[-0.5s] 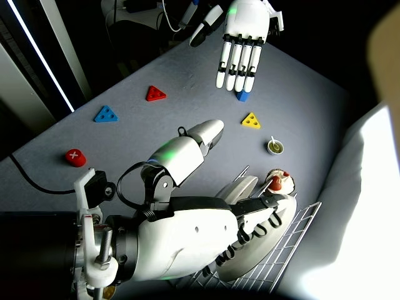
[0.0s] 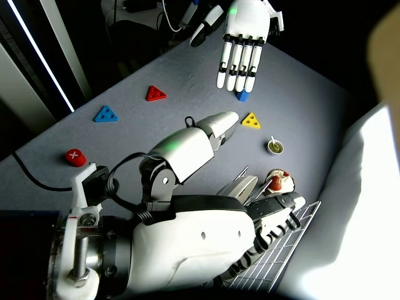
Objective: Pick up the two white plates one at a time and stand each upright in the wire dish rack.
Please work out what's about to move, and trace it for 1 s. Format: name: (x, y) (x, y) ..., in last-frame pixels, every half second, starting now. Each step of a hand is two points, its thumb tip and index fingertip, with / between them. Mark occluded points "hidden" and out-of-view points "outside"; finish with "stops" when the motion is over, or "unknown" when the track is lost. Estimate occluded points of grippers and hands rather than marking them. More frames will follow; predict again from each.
left robot hand: (236, 116)/(302, 201) (248, 75)/(313, 167) (173, 47)/(279, 97)

